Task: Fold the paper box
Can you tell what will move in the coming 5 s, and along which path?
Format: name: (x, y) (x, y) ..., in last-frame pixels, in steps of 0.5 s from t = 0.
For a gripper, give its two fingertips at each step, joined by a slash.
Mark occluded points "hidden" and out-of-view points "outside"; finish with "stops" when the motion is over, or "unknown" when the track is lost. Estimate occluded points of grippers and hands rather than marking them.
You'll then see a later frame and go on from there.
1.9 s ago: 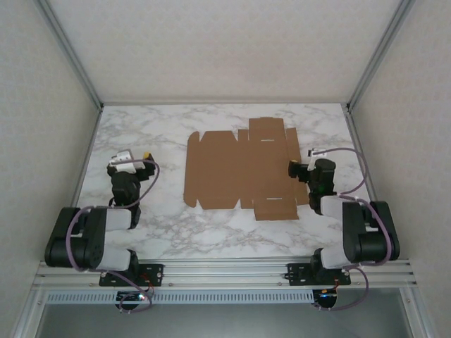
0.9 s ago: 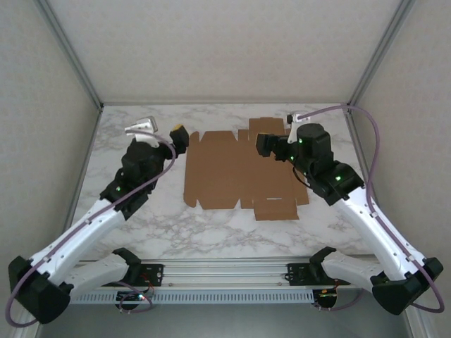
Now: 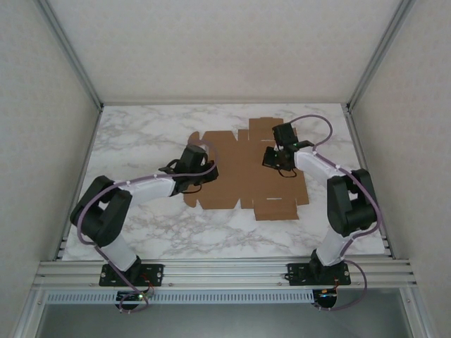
brown cardboard box: (246, 170) (246, 170) (225, 171) (214, 172) (214, 173) (214, 173) (213, 172) (213, 172) (212, 172) (213, 171) (226, 164)
robot's left gripper: (216, 171)/(216, 171) (215, 177)/(215, 177) (198, 178)/(198, 178) (204, 169)/(205, 169) (237, 166)/(237, 166) (236, 170)/(236, 170) (236, 170)/(236, 170) (236, 169)/(236, 169) (236, 169)/(236, 169) (237, 169)/(237, 169) (224, 159)/(224, 159)
robot's right gripper: (270, 162)/(270, 162) (275, 169)/(275, 169) (261, 172)/(261, 172) (242, 173)/(249, 174) (268, 161)/(278, 168) (263, 166)/(272, 173) (257, 165)/(265, 172) (244, 166)/(254, 171) (254, 166)/(265, 170) (262, 170)/(263, 171) (276, 162)/(276, 162)

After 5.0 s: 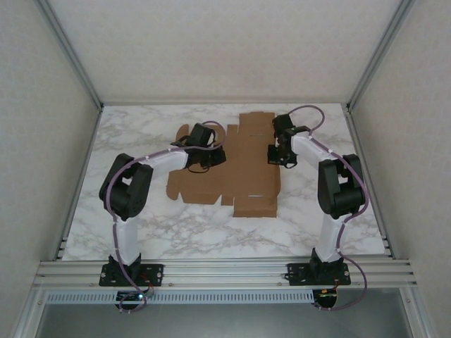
brown cardboard box: (226, 164) (223, 163) (219, 162) (214, 162) (209, 162) (204, 163) (203, 162) (202, 163) (202, 163) (203, 162) (208, 161)
robot's left gripper: (224, 159)/(224, 159) (225, 161)/(225, 160) (226, 161)/(226, 161) (226, 161)/(226, 161) (225, 160)/(225, 160) (224, 160)/(224, 160) (207, 165)/(207, 165) (198, 166)/(198, 166) stops
robot's right gripper: (276, 162)/(276, 162) (274, 155)/(274, 155) (260, 149)/(266, 149) (243, 144)/(254, 145) (227, 137)/(235, 140) (216, 139)/(223, 141) (215, 139)/(222, 141) (203, 144)/(211, 145) (220, 145)/(229, 148) (231, 142)/(248, 148) (236, 142)/(253, 149)

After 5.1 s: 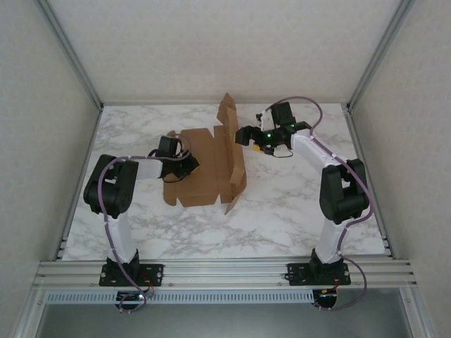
brown cardboard box: (209, 161) (211, 162) (214, 166) (212, 168) (211, 168) (209, 170) (209, 173) (204, 175) (204, 177) stops
robot's left gripper: (197, 166)/(198, 166) (202, 168)/(203, 168) (202, 165)/(204, 161) (209, 133)/(213, 126) (215, 135)/(219, 129) (223, 132)/(224, 130) (219, 132)/(219, 132) (192, 132)/(192, 132) (180, 136)/(180, 135) (185, 142)/(186, 138) (195, 144)/(196, 141)
robot's right gripper: (236, 141)/(253, 148) (229, 141)/(245, 144) (227, 144)/(241, 143) (223, 149)/(236, 147) (223, 151)/(235, 148) (222, 153)/(234, 150) (228, 143)/(246, 139) (227, 145)/(241, 144) (229, 148)/(241, 149) (227, 149)/(236, 150) (227, 149)/(236, 150)

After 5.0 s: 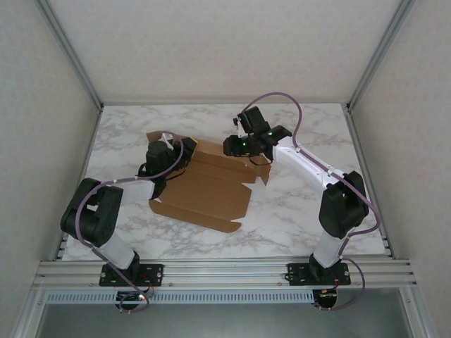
robot's left gripper: (195, 145)/(196, 141) (191, 144)/(192, 140) (188, 148)/(189, 143) (186, 144)/(186, 144) (185, 145)/(185, 145) (184, 149)/(184, 149) (184, 150)/(185, 149) (184, 150)/(184, 150) (186, 151)/(186, 151) (190, 154)/(190, 154) (189, 153)/(189, 152)
robot's right gripper: (227, 149)/(236, 150) (227, 150)/(235, 150) (227, 150)/(235, 150) (225, 148)/(239, 148) (237, 143)/(252, 145) (233, 145)/(249, 148) (224, 143)/(236, 148) (226, 144)/(240, 150) (242, 162)/(247, 162) (236, 175)/(236, 175) (238, 165)/(239, 165)

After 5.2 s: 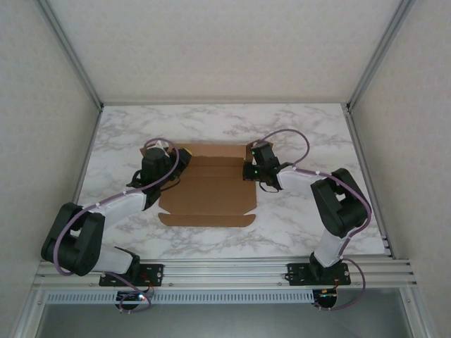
robot's right gripper: (246, 170)/(247, 171) (252, 168)/(259, 170) (248, 170)/(256, 172) (242, 168)/(248, 171) (237, 167)/(244, 170) (235, 167)/(244, 170) (244, 168)/(253, 169) (272, 146)/(279, 147) (273, 142)/(279, 141) (276, 142)/(286, 140) (266, 145)/(278, 141)

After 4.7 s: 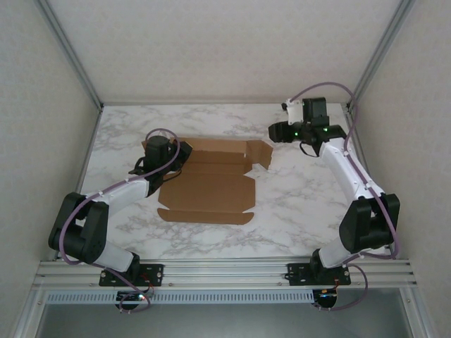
robot's right gripper: (271, 131)/(284, 129) (264, 150)/(275, 147) (263, 151)/(265, 150) (254, 147)/(257, 150) (252, 147)/(260, 152) (283, 124)/(293, 127) (266, 144)/(274, 139) (258, 151)/(265, 144) (247, 157)/(253, 149) (241, 164)/(246, 155) (239, 162)/(244, 154)

